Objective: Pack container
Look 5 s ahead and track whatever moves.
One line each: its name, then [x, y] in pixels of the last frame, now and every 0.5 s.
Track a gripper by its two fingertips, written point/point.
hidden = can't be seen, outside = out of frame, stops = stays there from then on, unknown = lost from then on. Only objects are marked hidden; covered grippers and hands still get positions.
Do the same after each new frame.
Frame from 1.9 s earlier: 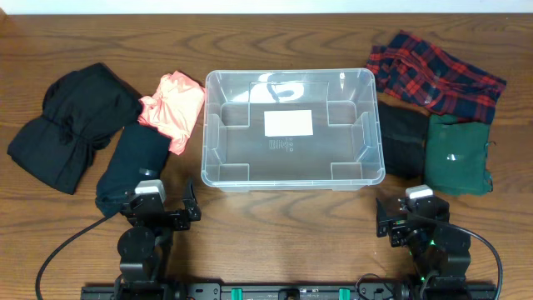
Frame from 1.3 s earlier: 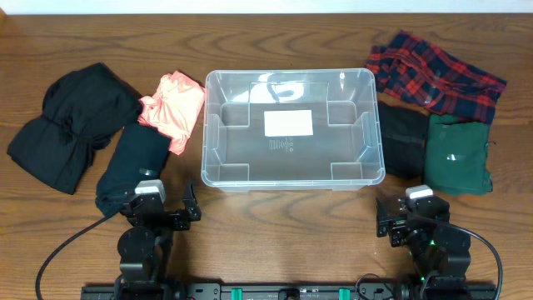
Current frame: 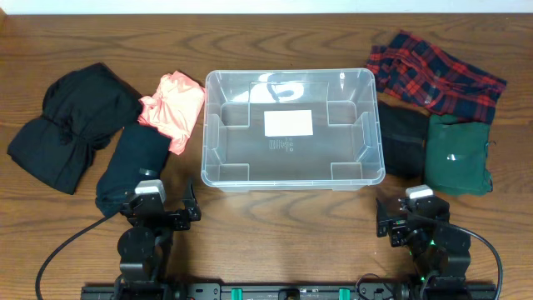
large black garment: [73, 125] [73, 125] [73, 125] [73, 125] [73, 125] [73, 125] [73, 125] [73, 125] [75, 124] [84, 114] [89, 103]
robot's left gripper: [147, 182]/[190, 179] [147, 182]/[190, 179] [147, 182]/[190, 179] [149, 182]/[191, 179] [140, 161]/[184, 154] [89, 121]/[135, 99] [22, 187]/[34, 145] [37, 200]/[42, 163] [39, 190]/[46, 156] [67, 153]/[71, 144] [69, 147]/[69, 146]

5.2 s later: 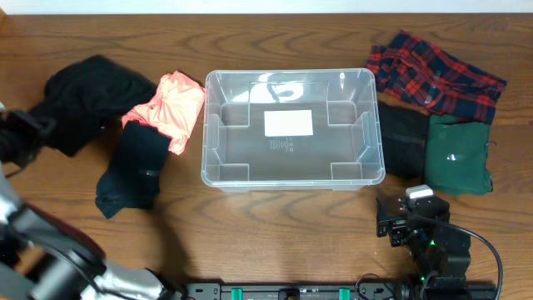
large black garment: [89, 101] [100, 100] [233, 98] [309, 119] [328, 117] [333, 106] [333, 108] [327, 119] [303, 128] [287, 133] [286, 133]
robot's left gripper: [49, 121]/[49, 121] [76, 72]/[77, 71] [219, 61]/[219, 62] [310, 95]/[311, 96] [326, 94]/[326, 95] [332, 73]/[333, 73] [333, 73]/[333, 73] [324, 89]/[327, 93] [274, 86]/[292, 94] [85, 103]/[111, 85] [70, 165]/[86, 131]

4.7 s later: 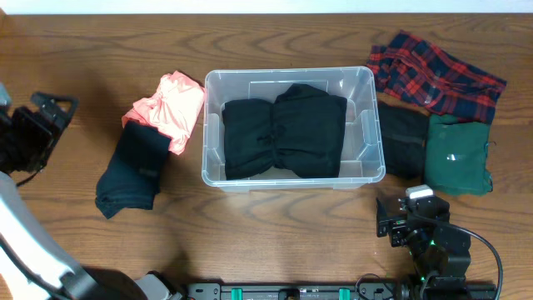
folded dark navy garment: [132, 170] [132, 170] [132, 170] [139, 154] [145, 138] [206, 108] [237, 105] [243, 117] stops
robot's left gripper: [55, 134]/[75, 104] [79, 170]/[95, 138] [116, 156]/[133, 138] [140, 156]/[141, 155] [136, 122]/[137, 121] [200, 79]/[201, 79] [236, 87]/[238, 86] [233, 95]/[248, 81] [160, 91]/[175, 67] [132, 104]/[150, 84] [197, 98]/[216, 92]

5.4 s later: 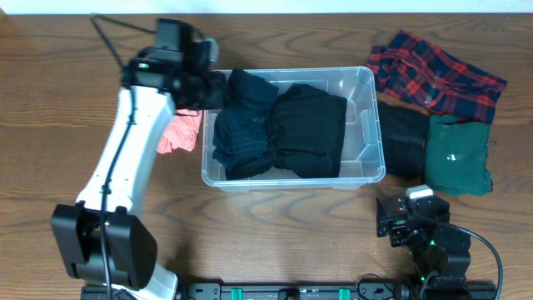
pink garment: [170, 113] [170, 113] [170, 113] [170, 113] [170, 113] [173, 113] [179, 113] [165, 95] [210, 81] [272, 96] [289, 120]
robot's left gripper: [217, 93]/[232, 92] [230, 98]/[234, 99] [229, 110]/[233, 111] [134, 65]/[171, 60] [121, 130]/[146, 110] [149, 121]/[170, 103] [170, 119]/[171, 118] [155, 102]/[157, 102] [189, 81]/[191, 81] [281, 95]/[283, 94] [287, 120]/[288, 120]

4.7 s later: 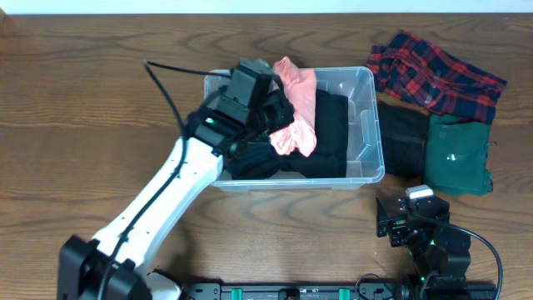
pink garment: [291, 108] [287, 124] [282, 126] stops
robot's left gripper: [290, 107]/[292, 106] [275, 134]/[297, 120] [263, 107]/[270, 104] [254, 131]/[276, 128] [221, 125]/[247, 124] [264, 122]/[273, 124] [263, 133]/[276, 136] [160, 83]/[209, 80] [82, 124]/[131, 102] stops
robot's right gripper: [378, 199]/[422, 191] [378, 199]/[422, 191] [378, 199]/[422, 191] [378, 199]/[422, 191] [378, 199]/[422, 191] [378, 199]/[422, 191] [378, 199]/[422, 191] [378, 199]/[422, 191] [379, 191]/[424, 183] [359, 187]/[396, 164] [356, 141]/[387, 127]

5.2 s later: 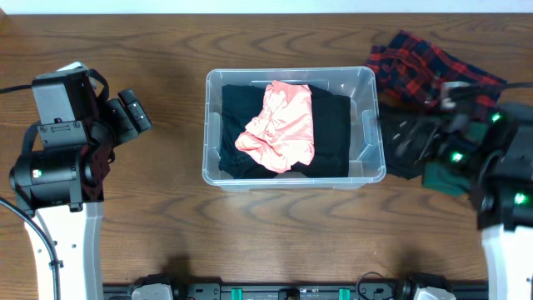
folded green garment: [457, 156] [455, 155] [453, 155] [440, 143] [408, 116] [376, 89] [344, 95] [334, 108] stops
robot's right gripper: [381, 118]/[411, 123] [485, 130]/[505, 163] [469, 151]/[489, 179] [466, 163]/[466, 163] [473, 114]/[474, 115] [395, 79]/[396, 80] [342, 93]/[342, 94] [366, 87]/[373, 97] [388, 109]/[412, 123] [419, 128]/[445, 157] [404, 134]/[415, 147]

